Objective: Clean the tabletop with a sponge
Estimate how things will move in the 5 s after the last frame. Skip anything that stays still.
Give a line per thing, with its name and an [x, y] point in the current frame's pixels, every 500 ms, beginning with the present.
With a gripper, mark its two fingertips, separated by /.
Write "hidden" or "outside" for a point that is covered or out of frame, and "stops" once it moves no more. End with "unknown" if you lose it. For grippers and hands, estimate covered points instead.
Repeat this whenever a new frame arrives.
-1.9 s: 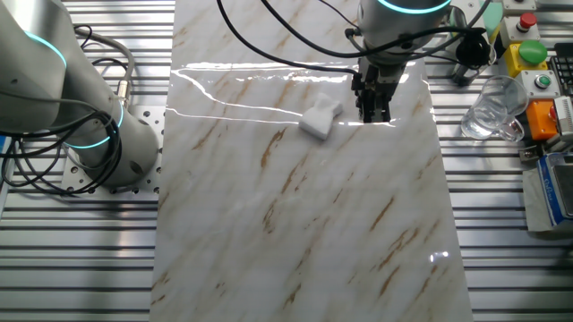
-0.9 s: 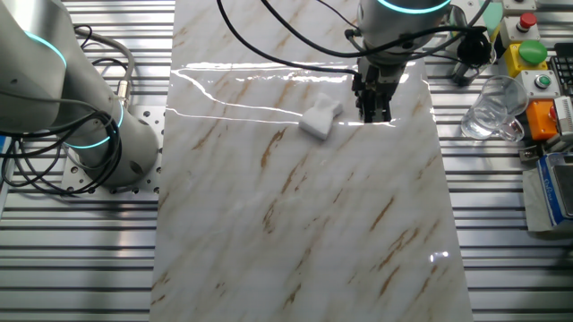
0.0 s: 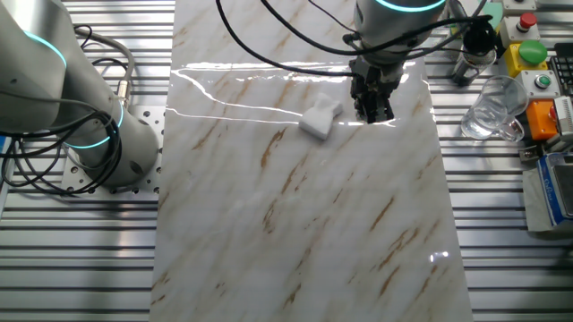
gripper: [362, 117]/[362, 117] [361, 133]/[361, 133] [371, 155]/[371, 155] [375, 163]/[375, 163] stops

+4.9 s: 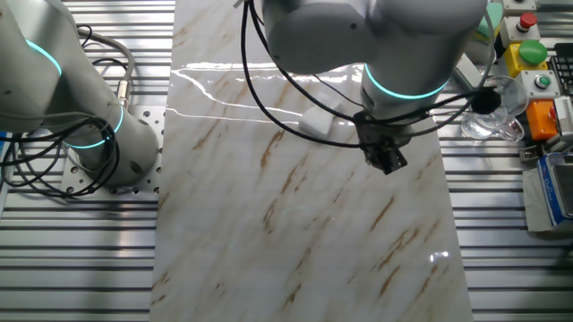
gripper: [372, 161]/[372, 161] [371, 161]/[371, 161] [370, 162]/[370, 162] [370, 162]/[370, 162] [370, 156]/[370, 156] [358, 124]/[358, 124] [345, 111]/[345, 111] [344, 112]/[344, 112] [343, 112]/[343, 112] [344, 112]/[344, 112] [339, 110]/[340, 111]

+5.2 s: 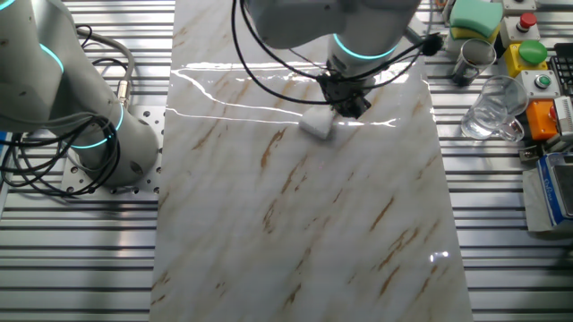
white sponge: [321, 116] [321, 116] [321, 116] [323, 116] [337, 111] [357, 101] [369, 91] [378, 83] [362, 88] [343, 106] [327, 106]
gripper: [334, 109]/[336, 111] [327, 102]/[341, 114] [329, 98]/[346, 114] [342, 105]/[344, 107] [354, 103]/[354, 103] [372, 89]/[372, 89] [385, 76]/[385, 76] [393, 73]/[393, 73] [380, 93]/[380, 93] [363, 109]/[363, 109] [342, 117]/[342, 117]

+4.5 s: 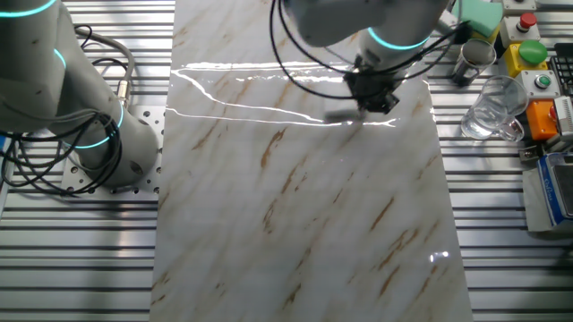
white sponge: [343, 106] [327, 106] [312, 107] [316, 96] [321, 85] [324, 79] [326, 81] [328, 85] [331, 96] [333, 107] [333, 113]
gripper: [361, 110]/[361, 110] [339, 118]/[339, 118] [322, 117]/[322, 117] [330, 101]/[330, 101] [336, 85]/[336, 85] [343, 73]/[343, 73] [344, 75]/[344, 75] [348, 86]/[348, 86] [351, 102]/[351, 102] [353, 115]/[353, 115] [350, 117]/[350, 117]

